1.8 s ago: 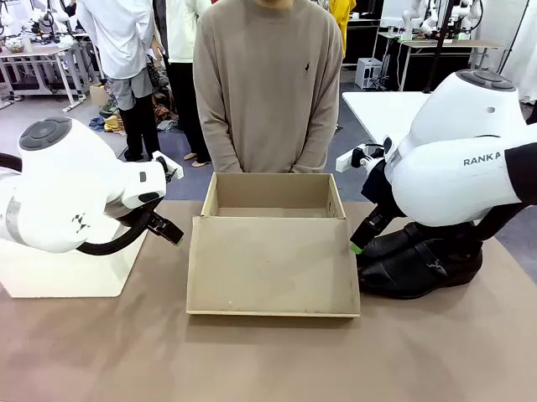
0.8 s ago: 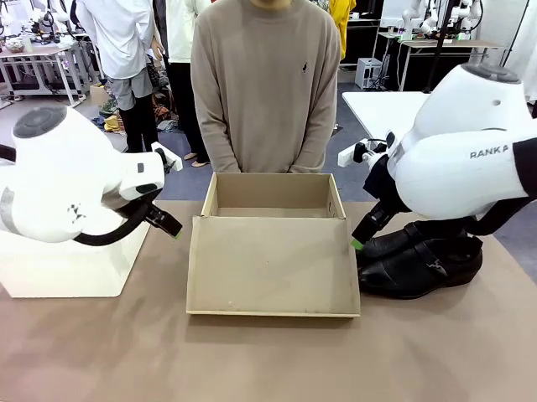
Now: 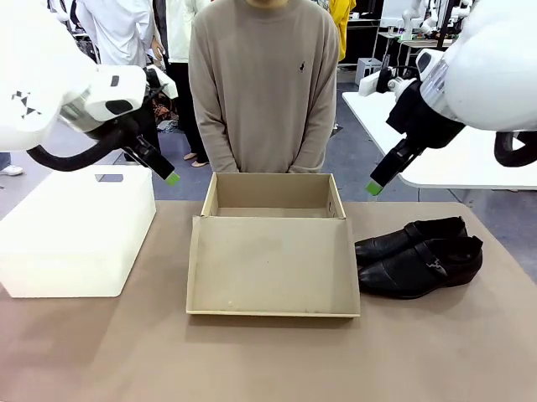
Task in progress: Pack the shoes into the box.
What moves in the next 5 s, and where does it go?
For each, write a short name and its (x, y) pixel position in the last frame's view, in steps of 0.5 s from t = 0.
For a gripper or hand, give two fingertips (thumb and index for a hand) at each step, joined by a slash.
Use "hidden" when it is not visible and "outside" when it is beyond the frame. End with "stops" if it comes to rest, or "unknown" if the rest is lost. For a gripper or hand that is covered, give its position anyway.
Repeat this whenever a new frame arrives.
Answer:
white tissue paper: (96, 214) (96, 214) (96, 214) (96, 214) (96, 214) (96, 214) (116, 176) (184, 134) (253, 165) (264, 181) (270, 184)
hand on the left: outside outside outside outside (209, 173)/(194, 185) (138, 179)/(117, 189) (153, 137)/(141, 141) (228, 87)/(219, 83) (282, 119)/(279, 123) (281, 132)/(280, 143) (294, 129)/(304, 137)
hand on the right: outside outside outside outside outside (327, 191)/(332, 203) (303, 154)/(303, 170) (282, 117)/(272, 135) (313, 150)/(303, 164) (328, 168)/(316, 182) (332, 174)/(319, 189)
robot's left gripper: (175, 182)/(150, 163) (165, 167)/(145, 148) (155, 167)/(140, 145) (151, 161)/(135, 138) (144, 161)/(128, 139) stops
robot's right gripper: (396, 171)/(370, 192) (403, 161)/(382, 181) (408, 158)/(395, 178) (411, 157)/(398, 175) (410, 156)/(398, 175) (411, 156)/(398, 175) (412, 157)/(400, 176) (441, 152)/(441, 178) (455, 139)/(468, 166) stops

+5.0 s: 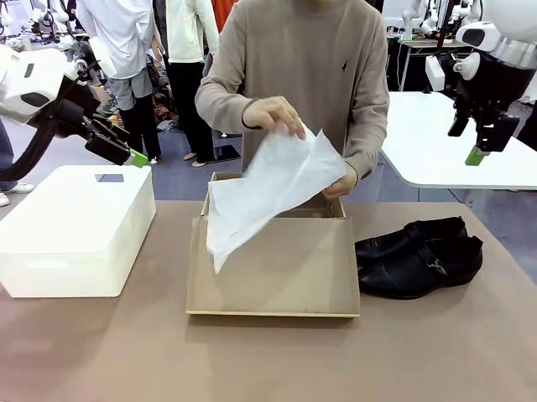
white tissue paper: (270, 184) (268, 188) (267, 209) (268, 240) (274, 246) (272, 237) (272, 231) (274, 235) (275, 241) stops
hand on the left: (294, 129)/(304, 137) (294, 144)/(294, 152) (285, 157)/(274, 169) (294, 206)/(280, 230) (305, 240)/(298, 271) (278, 220)/(278, 262) (268, 235)/(269, 258) (269, 257)/(269, 275) (270, 280)/(271, 298) (262, 259)/(264, 277) (251, 210)/(255, 227)
hand on the right: (332, 174)/(319, 189) (326, 188)/(326, 204) (308, 186)/(320, 199) (289, 172)/(297, 181) (284, 172)/(289, 196) (275, 193)/(288, 212) (275, 177)/(284, 209) (273, 174)/(280, 209) (270, 176)/(277, 211) (268, 190)/(276, 215) (272, 201)/(279, 212)
robot's right gripper: (454, 138)/(468, 164) (450, 151)/(462, 176) (435, 170)/(450, 195) (433, 182)/(448, 205) (433, 181)/(448, 205) (435, 182)/(450, 206) (441, 190)/(454, 212) (438, 197)/(450, 219) (434, 201)/(445, 222) (434, 207)/(444, 227) (429, 213)/(440, 233)

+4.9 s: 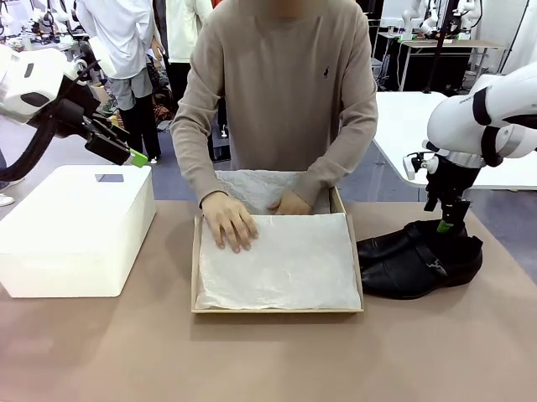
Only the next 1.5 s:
hand on the left: (251, 219)/(255, 237) (253, 174)/(256, 187) (252, 150)/(248, 164) (251, 131)/(242, 146)
hand on the right: (268, 208)/(277, 219) (288, 176)/(286, 187) (291, 171)/(287, 179) (294, 168)/(288, 173)
robot's right gripper: (430, 211)/(440, 232) (428, 216)/(439, 235) (429, 222)/(437, 235) (433, 230)/(434, 233)

